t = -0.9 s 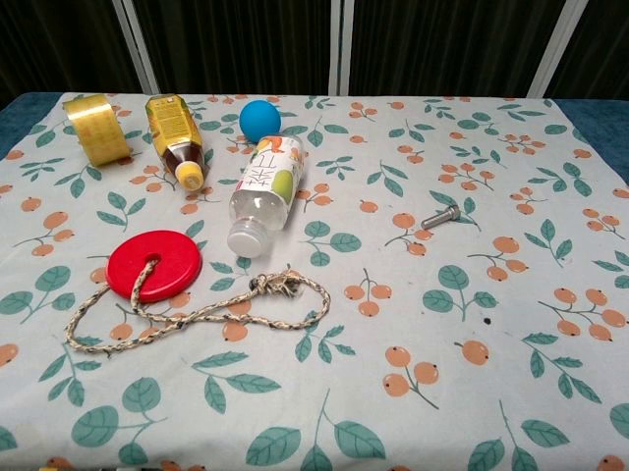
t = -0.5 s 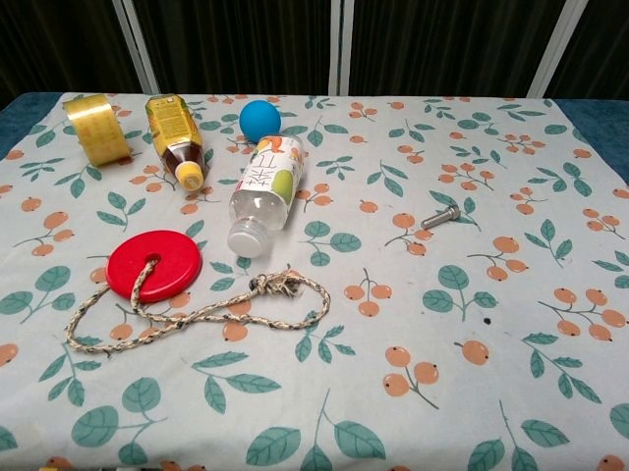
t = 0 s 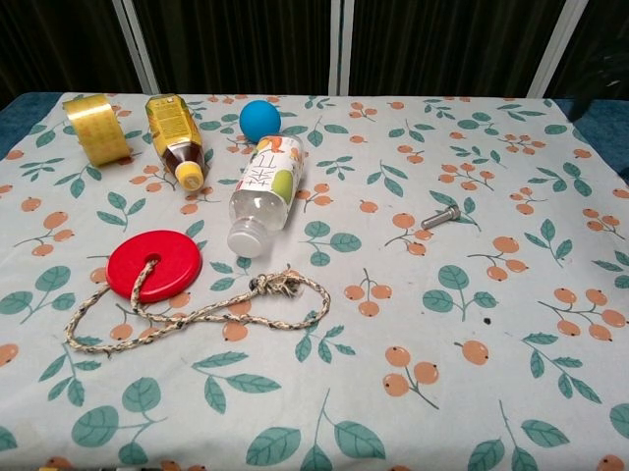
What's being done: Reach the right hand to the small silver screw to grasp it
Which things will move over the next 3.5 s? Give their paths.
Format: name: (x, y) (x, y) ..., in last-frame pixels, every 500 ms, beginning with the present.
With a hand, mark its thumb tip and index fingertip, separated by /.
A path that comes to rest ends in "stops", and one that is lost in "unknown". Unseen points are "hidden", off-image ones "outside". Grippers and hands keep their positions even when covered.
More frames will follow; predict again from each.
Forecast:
small silver screw: (441, 217) (441, 217) (441, 217) (441, 214) (438, 206) (434, 199) stops
robot hand: (621, 174)/(572, 119) (475, 203)/(441, 179) (445, 225)/(422, 208) (436, 225)/(423, 217) (441, 208)/(431, 201) (444, 192)/(434, 183) (441, 192)/(427, 181) (468, 170)/(440, 139)

